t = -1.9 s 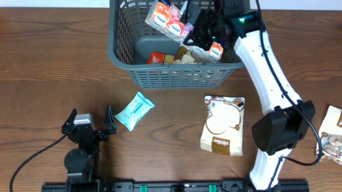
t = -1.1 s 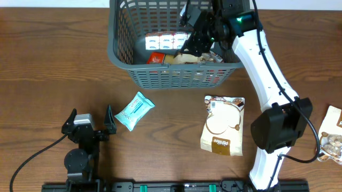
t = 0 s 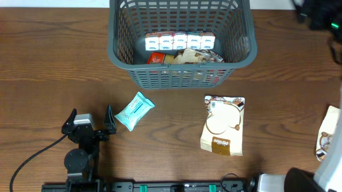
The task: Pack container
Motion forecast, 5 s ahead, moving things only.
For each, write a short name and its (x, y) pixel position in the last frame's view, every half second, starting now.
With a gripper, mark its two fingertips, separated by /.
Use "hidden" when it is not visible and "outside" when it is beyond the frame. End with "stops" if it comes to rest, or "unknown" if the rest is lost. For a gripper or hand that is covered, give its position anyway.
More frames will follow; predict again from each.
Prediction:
beige and brown food pouch: (336, 136) (336, 136) (336, 136) (336, 136) (336, 136) (336, 136) (335, 135) (334, 133) (332, 130) (326, 122) (325, 102)
robot's right gripper: outside outside outside outside (340, 127)/outside (337, 135)/outside (333, 138)/outside (330, 139)/outside (333, 138)/(340, 142) (325, 128)/(331, 131) (329, 106)/(335, 108)

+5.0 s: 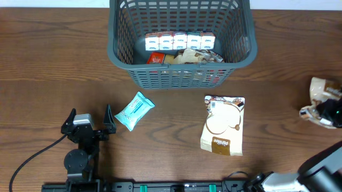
beige and brown food pouch: (324, 103) (323, 68) (296, 17) (230, 26) (199, 29) (190, 30) (182, 32) (177, 42) (174, 49) stops
robot's right gripper: (327, 107)/(333, 110) (339, 69)/outside (303, 3)/(308, 1) (233, 15)/(235, 13) (203, 34)/(203, 33) (197, 25)/(197, 25) (194, 31)/(194, 31) (190, 44)/(192, 38) (187, 31)/(191, 23) outside (310, 33)/(327, 41)

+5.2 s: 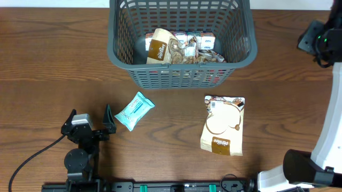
robot's right gripper: (304, 43)/(321, 51) (275, 82)/(288, 90) (240, 106)/(253, 113) (220, 115)/(234, 122) (224, 111)/(237, 121) (219, 113)/(234, 121) (217, 114)/(233, 119) (215, 114)/(232, 119) (219, 116)/(226, 118) (222, 117)/(224, 118) (223, 117)/(223, 118)

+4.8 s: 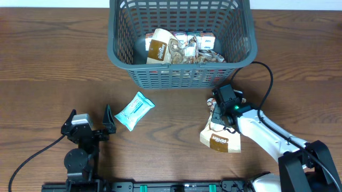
beige and brown food pouch: (223, 125) (223, 126) (223, 127) (223, 127) (223, 127) (224, 125) (224, 123) (225, 121) (225, 121) (234, 120) (251, 118)
robot's right gripper: (223, 117)/(223, 118) (223, 118)/(223, 118) (225, 119)/(225, 119) (228, 120)/(228, 120) (215, 112)/(238, 119) (214, 113)/(237, 121) (215, 115)/(234, 121) (225, 115)/(225, 115) (225, 115)/(225, 115) (228, 112)/(228, 112) (247, 112)/(247, 112)

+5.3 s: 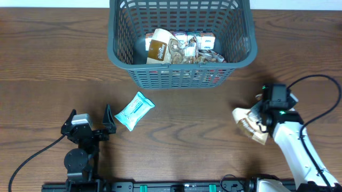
beige and brown food pouch: (262, 117) (293, 73) (303, 46) (283, 29) (234, 35) (203, 38) (200, 37) (198, 38) stops
robot's left gripper: (78, 109)/(107, 107) (78, 109)/(107, 107) (78, 109)/(107, 107) (78, 109)/(107, 107) (78, 109)/(107, 107) (78, 109)/(107, 107) (78, 109)/(107, 107) (78, 109)/(107, 107) (78, 109)/(107, 107) (78, 109)/(107, 107) (78, 118)/(107, 113)
robot's right gripper: (266, 111)/(266, 111) (300, 63)/(300, 63) (314, 30)/(314, 30) (275, 0)/(275, 0) (213, 9)/(213, 9) (194, 28)/(194, 28) (191, 17)/(191, 17) (193, 31)/(197, 26) (194, 30)/(202, 20) outside (319, 1)/outside

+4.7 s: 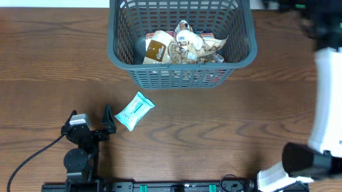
robot's left gripper: (78, 110)/(106, 107) (77, 108)/(107, 104) (91, 97)/(119, 97) (107, 99)/(133, 109) (107, 103)/(133, 112) (115, 99)/(138, 109) (119, 100)/(142, 111) (120, 107)/(143, 116) (122, 108)/(143, 119) (125, 108)/(145, 120) (126, 109)/(143, 119)
robot's right gripper: outside (327, 9)/outside (302, 48)/(327, 60) (287, 58)/(312, 69) (282, 57)/(307, 66) (280, 57)/(305, 65) stops

